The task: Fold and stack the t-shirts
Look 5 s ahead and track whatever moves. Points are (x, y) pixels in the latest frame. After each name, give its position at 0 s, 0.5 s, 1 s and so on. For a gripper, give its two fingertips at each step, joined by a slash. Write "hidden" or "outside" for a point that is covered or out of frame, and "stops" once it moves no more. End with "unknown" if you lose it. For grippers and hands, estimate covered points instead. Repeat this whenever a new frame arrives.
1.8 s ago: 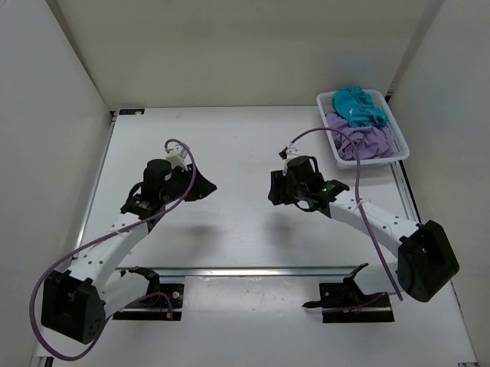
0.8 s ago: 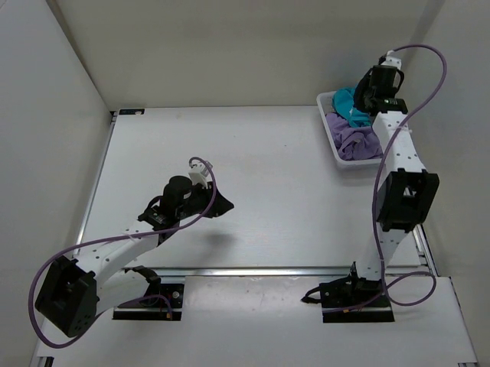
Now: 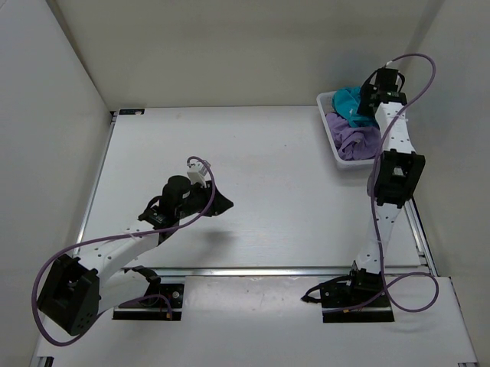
teal t-shirt: (359, 108) (358, 108) (352, 102) (280, 103) (249, 170) (247, 196) (247, 196) (247, 196) (247, 195) (248, 193) (236, 163)
robot's left gripper: (229, 203)/(233, 203) (227, 203)/(231, 203) (231, 199)/(235, 199) (207, 183)/(214, 180) (194, 189)/(202, 185) (193, 195)/(202, 190) (172, 205)/(182, 198) (168, 215)/(178, 207) (171, 215)/(176, 211) (184, 204)/(184, 204) (158, 123)/(158, 123)
robot's right gripper: (363, 113)/(375, 116) (360, 115)/(364, 116) (350, 93)/(352, 93) (287, 49)/(290, 48) (296, 152)/(300, 153) (277, 173)/(279, 173) (265, 225)/(275, 222) (265, 223)/(275, 219) (260, 222)/(270, 218) (267, 215)/(269, 214) (301, 120)/(304, 120)

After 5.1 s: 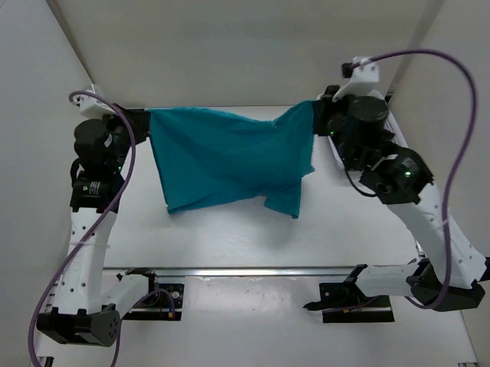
teal t-shirt: (233, 157) (242, 157) (242, 152) (227, 139) (224, 147) (225, 152) (226, 156) (229, 144) (232, 133) (237, 104) (236, 136)
robot's left gripper: (148, 111)/(148, 111) (151, 115)/(151, 115) (142, 72)/(142, 72) (130, 102)/(130, 102) (146, 192)/(146, 192) (151, 192)/(151, 192) (143, 127)/(143, 127) (112, 82)/(112, 82) (149, 92)/(149, 92) (126, 51)/(126, 51) (154, 162)/(154, 162)
robot's right gripper: (313, 103)/(316, 103) (319, 67)/(321, 66) (318, 33)/(320, 33) (324, 82)/(326, 82) (315, 192)/(317, 192) (310, 205)/(312, 206) (304, 120)/(307, 120) (337, 47)/(341, 47) (324, 66)/(326, 66) (358, 19)/(361, 19) (332, 168)/(334, 169)

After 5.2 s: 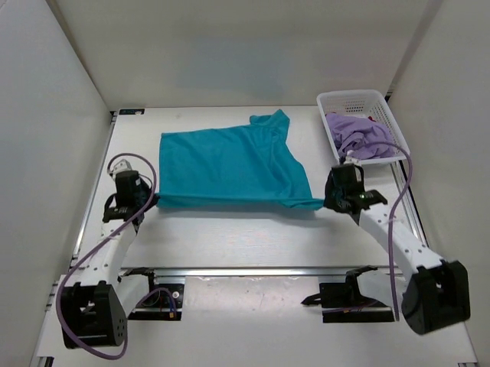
teal t-shirt: (234, 164) (231, 167) (229, 170) (228, 171) (228, 171) (228, 169) (232, 171) (237, 173) (242, 176) stops
robot's left gripper: (154, 194)/(154, 194) (156, 196)/(156, 196) (152, 193)/(152, 193) (147, 188)/(154, 180) (159, 213)/(165, 206) (165, 206)/(165, 206) (168, 199)/(168, 199) (159, 201)/(165, 193) (206, 195)/(210, 193) stops
robot's right gripper: (328, 201)/(330, 202) (317, 202)/(319, 203) (291, 160)/(293, 160) (291, 159)/(304, 161) (308, 197)/(318, 202) (303, 187)/(304, 188) (315, 192)/(316, 193) (317, 206)/(325, 210) (284, 194)/(286, 195) (274, 193)/(276, 193) (271, 175)/(273, 175)

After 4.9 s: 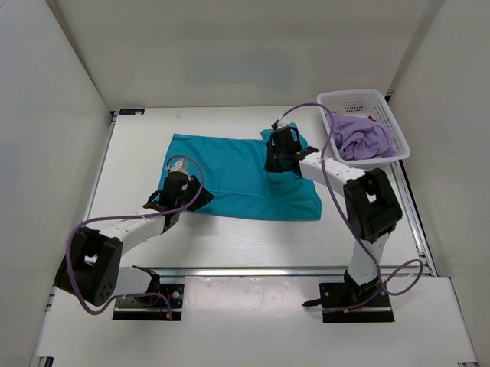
teal t-shirt: (242, 176) (242, 176) (243, 186) (245, 190) (245, 190) (245, 190) (244, 187) (244, 187) (243, 187) (242, 188) (240, 190)
robot's left gripper: (208, 198)/(212, 196) (213, 203)/(217, 201) (209, 220)/(213, 217) (206, 173)/(211, 170) (208, 178)/(213, 175) (203, 176)/(208, 173) (178, 156)/(183, 152) (168, 157)/(176, 150) (164, 153)/(171, 147) (170, 149)/(170, 149) (163, 149)/(163, 149)
robot's right gripper: (265, 168)/(266, 168) (290, 200)/(292, 200) (298, 216)/(302, 217) (287, 135)/(288, 136) (284, 129)/(292, 130) (286, 133)/(290, 134) (291, 125)/(293, 126) (287, 128)/(289, 128) (284, 130)/(286, 130) (289, 132)/(291, 132) (298, 160)/(300, 160)

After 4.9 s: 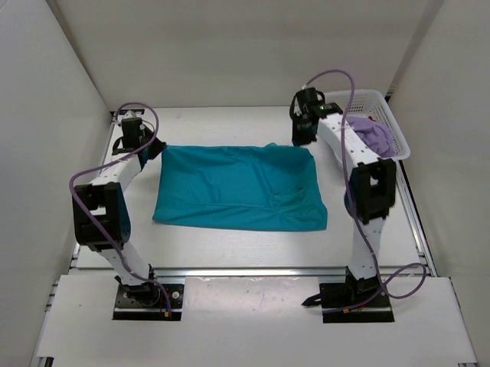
teal t-shirt: (240, 188) (240, 197) (242, 205) (242, 205) (242, 205) (242, 205) (242, 206) stops
robot's left gripper: (164, 145)/(164, 145) (159, 155)/(159, 155) (151, 192)/(155, 186) (178, 178)/(183, 174) (168, 187)/(171, 182) (169, 181)/(173, 176) (197, 179)/(202, 174) (180, 191)/(183, 186) (201, 184)/(205, 180) (185, 200)/(187, 195) (200, 180)/(204, 176)
robot's right gripper: (296, 145)/(298, 146) (309, 176)/(311, 176) (312, 215)/(315, 216) (291, 192)/(294, 192) (273, 194)/(277, 194) (266, 220)/(269, 220) (285, 198)/(287, 199) (290, 226)/(292, 227) (294, 202)/(296, 203) (292, 227)/(294, 228) (293, 190)/(295, 191)

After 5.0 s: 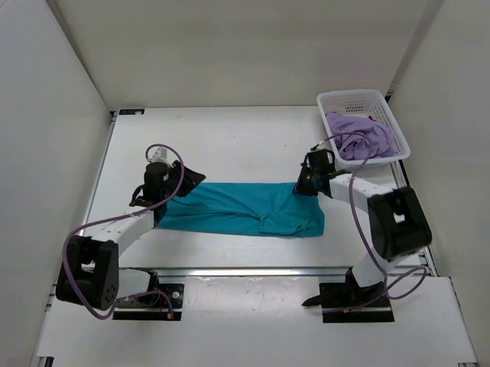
teal t-shirt: (239, 208) (236, 185) (234, 175) (234, 172) (233, 164) (231, 162) (230, 163) (229, 162) (243, 167) (250, 170) (250, 170)
robot's left gripper: (200, 180)/(204, 176) (208, 193)/(213, 189) (211, 202)/(216, 200) (220, 205)/(226, 203) (223, 206)/(229, 205) (214, 198)/(220, 196) (203, 193)/(209, 190) (199, 195)/(205, 193) (215, 220)/(223, 220) (217, 223)/(223, 223) (221, 219)/(221, 219)
robot's right gripper: (293, 190)/(295, 191) (265, 135)/(266, 136) (278, 101)/(280, 101) (296, 171)/(298, 171) (278, 135)/(280, 136) (282, 129)/(285, 130) (231, 214)/(239, 214) (227, 214)/(229, 214) (272, 225)/(278, 225) (253, 227)/(258, 227) (251, 229)/(253, 229)

